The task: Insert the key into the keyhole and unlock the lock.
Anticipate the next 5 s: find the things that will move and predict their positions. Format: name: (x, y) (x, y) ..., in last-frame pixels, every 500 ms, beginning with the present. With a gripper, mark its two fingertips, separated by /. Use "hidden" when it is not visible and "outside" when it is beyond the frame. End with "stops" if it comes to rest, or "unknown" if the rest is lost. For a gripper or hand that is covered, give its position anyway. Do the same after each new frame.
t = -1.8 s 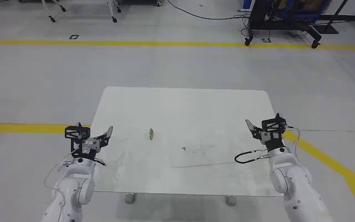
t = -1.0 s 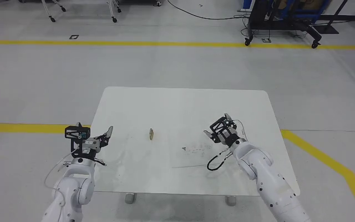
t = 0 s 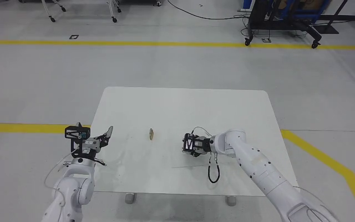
small silver key: hidden (183, 144) (184, 144) (186, 143) (187, 143) (190, 139) (191, 137) (190, 137) (193, 134) (196, 129) (194, 126)
clear plastic sheet: (205, 144) (206, 144) (207, 144) (207, 145) (207, 145) (209, 143) (210, 145) (211, 149) (212, 152) stops
robot's left gripper: (80, 124)/(115, 128) (80, 124)/(115, 128) (80, 124)/(115, 128) (134, 125)/(160, 150) (158, 130)/(176, 157) (167, 129)/(183, 155) (163, 123)/(182, 147) (165, 121)/(184, 145) (168, 118)/(188, 140) (151, 102)/(178, 120) (159, 106)/(179, 120)
robot's right gripper: (183, 153)/(184, 141) (182, 145)/(182, 144) (183, 143)/(183, 143) (183, 144)/(183, 143) (185, 143)/(185, 143) (188, 139)/(188, 139) (192, 136)/(192, 135) (188, 136)/(188, 135) (190, 134)/(190, 134) (197, 128)/(197, 128) (196, 120)/(196, 120)

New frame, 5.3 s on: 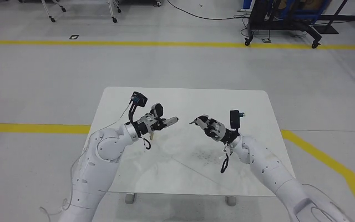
small silver key: (192, 123) (183, 124) (181, 122) (182, 119) (180, 117) (179, 121) (182, 131) (183, 134) (183, 134) (198, 123) (201, 120)
robot's left gripper: (162, 107)/(178, 120) (172, 113)/(176, 125) (178, 116)/(180, 123) (181, 119)/(181, 120) (178, 116)/(178, 116) (176, 117)/(176, 117) (180, 131)/(180, 131) (182, 132)/(182, 133) (182, 133)/(182, 133) (159, 113)/(169, 121) (140, 127)/(163, 139)
robot's right gripper: (196, 119)/(196, 119) (186, 119)/(186, 118) (181, 118)/(181, 118) (184, 116)/(184, 116) (185, 118)/(184, 114) (187, 127)/(190, 113) (189, 138)/(188, 127) (186, 133)/(186, 131) (184, 135)/(184, 135) (200, 123)/(200, 123) (204, 122)/(204, 122)

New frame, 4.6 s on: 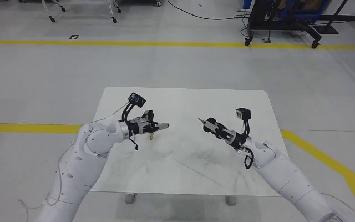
small silver key: (201, 120) (201, 120) (201, 120) (201, 120) (198, 120) (188, 114) (177, 110) (174, 112) (181, 116) (184, 121) (179, 126)
brass padlock: (151, 134) (152, 134) (153, 134) (158, 128) (163, 119) (168, 122) (174, 128) (168, 127) (169, 122) (171, 118) (171, 116)
robot's left gripper: (153, 115)/(169, 126) (141, 127)/(164, 139) (149, 129)/(160, 133) (153, 131)/(153, 131) (158, 111)/(158, 111) (168, 120)/(168, 120) (175, 126)/(175, 126) (170, 120)/(170, 120) (172, 119)/(172, 118) (174, 113)/(174, 113) (172, 110)/(172, 110)
robot's right gripper: (204, 122)/(204, 122) (204, 122)/(204, 122) (204, 122)/(204, 122) (204, 122)/(204, 122) (204, 122)/(204, 122) (191, 116)/(190, 116) (179, 111)/(179, 111) (175, 116)/(175, 116) (177, 114)/(177, 114) (190, 121)/(190, 121) (180, 128)/(180, 129)

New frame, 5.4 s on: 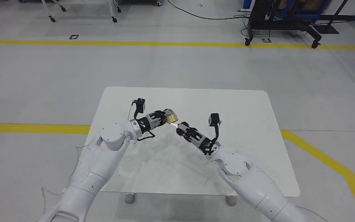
robot's right gripper: (178, 124)/(178, 124) (179, 122)/(179, 122) (174, 125)/(174, 125) (176, 124)/(176, 124) (174, 124)/(174, 124) (176, 121)/(176, 121) (178, 118)/(178, 118) (178, 117)/(178, 117) (172, 120)/(172, 120) (174, 118)/(176, 119) (178, 121)/(179, 126)

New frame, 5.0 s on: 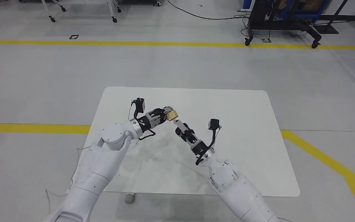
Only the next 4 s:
small silver key: (175, 120) (175, 120) (176, 121) (177, 122) (178, 121) (189, 133) (198, 147) (194, 153) (194, 154)
brass padlock: (171, 114) (172, 115) (173, 116) (173, 116) (172, 115) (183, 127) (193, 140) (191, 147) (190, 147)
robot's left gripper: (173, 108)/(173, 108) (174, 110)/(174, 109) (175, 110)/(175, 110) (177, 109)/(177, 109) (175, 108)/(175, 108) (181, 115)/(181, 115) (193, 136)/(193, 135) (184, 141)/(199, 139) (161, 105)/(178, 108)
robot's right gripper: (178, 121)/(179, 126) (176, 121)/(177, 122) (175, 120)/(175, 120) (178, 121)/(178, 122) (180, 120)/(180, 120) (225, 105)/(201, 117) (254, 105)/(223, 112) (254, 105)/(223, 112) (310, 98)/(262, 95)

